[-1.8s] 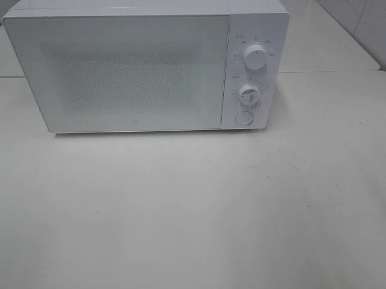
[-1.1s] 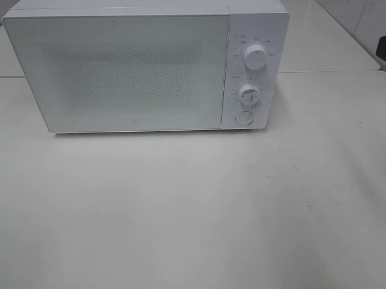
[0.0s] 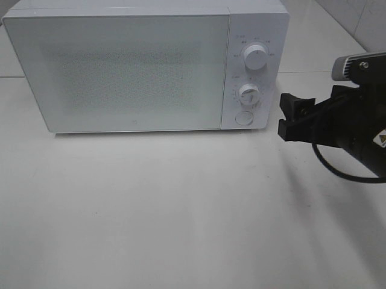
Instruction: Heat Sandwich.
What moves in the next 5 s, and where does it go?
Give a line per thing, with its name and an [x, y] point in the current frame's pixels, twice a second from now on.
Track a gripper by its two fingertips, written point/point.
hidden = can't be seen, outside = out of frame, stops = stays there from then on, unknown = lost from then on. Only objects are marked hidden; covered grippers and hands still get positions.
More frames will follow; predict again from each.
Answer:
black robot gripper: [285, 95]/[281, 105] [256, 118]/[252, 126] [243, 123]/[239, 130] [248, 121]/[245, 127] [257, 118]/[255, 123] [259, 127]/[258, 132] [253, 138]/[252, 143] [250, 132]/[249, 136] [245, 121]/[245, 125] [242, 117]/[242, 122] [242, 116]/[242, 121]

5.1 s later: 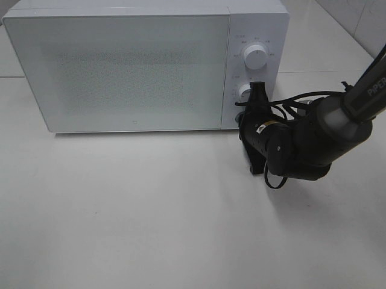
white microwave door: [124, 73] [118, 85] [103, 113] [65, 137] [60, 140] [57, 142] stops
black robot gripper: [242, 116]/[242, 121] [240, 115]/[240, 120] [240, 114]/[239, 119] [240, 114]/[239, 119] [242, 116]/[241, 121] [243, 120]/[242, 126] [242, 133]/[238, 142] [247, 148]/[241, 158] [262, 161]/[257, 172] [271, 167]/[267, 180] [272, 164]/[270, 179]

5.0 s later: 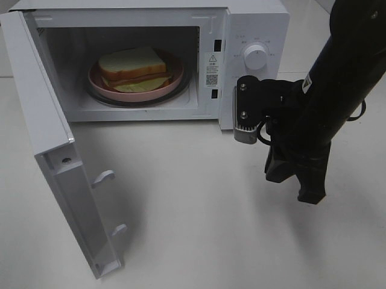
black robot gripper: [272, 164]/[270, 179] [285, 167]/[279, 186] [282, 161]/[274, 183] [270, 145]/[261, 164] [234, 128]/[227, 145] [194, 115]/[189, 131] [167, 110]/[164, 125] [148, 102]/[147, 118] [139, 98]/[138, 114] [133, 99]/[131, 115] [130, 100]/[128, 115]

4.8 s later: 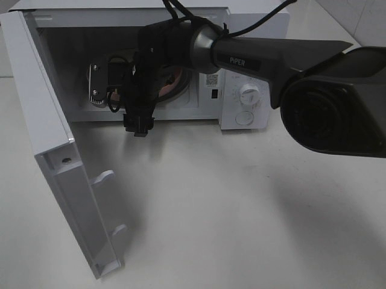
pink plate with sandwich: [134, 75] [135, 78] [136, 79] [139, 80] [142, 85] [145, 90] [145, 97] [154, 101] [174, 109] [197, 120] [230, 132]
black robot gripper: [129, 99]/[127, 116] [131, 101]/[129, 113] [131, 102]/[130, 111] [136, 103]/[135, 112] [143, 109]/[142, 118] [151, 115]/[150, 123] [154, 126]/[156, 134] [165, 134]/[168, 143] [185, 147]/[189, 156] [212, 162]/[217, 173] [251, 181]/[257, 194]

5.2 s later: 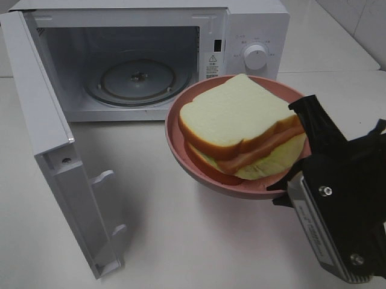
pink plate with sandwich: [244, 136] [295, 145] [352, 140] [382, 136] [385, 143] [385, 166] [385, 181] [385, 195] [385, 206] stops
black robot gripper: [267, 188]/[273, 202] [319, 204]/[326, 219] [363, 191]/[366, 205] [385, 180]/[385, 193] [385, 180]/[385, 192] [385, 192]/[385, 204] [384, 197]/[382, 209] [381, 202]/[378, 213] [371, 203]/[365, 214] [353, 201]/[344, 211] [344, 197]/[327, 209]

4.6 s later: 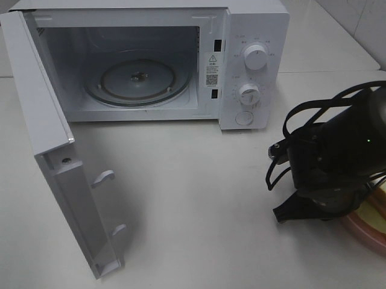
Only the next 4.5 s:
black robot gripper: [349, 200]/[340, 211] [343, 196]/[324, 208] [337, 191]/[308, 205] [336, 195]/[312, 209] [342, 203]/[323, 213] [375, 191]/[362, 189] outside outside outside outside

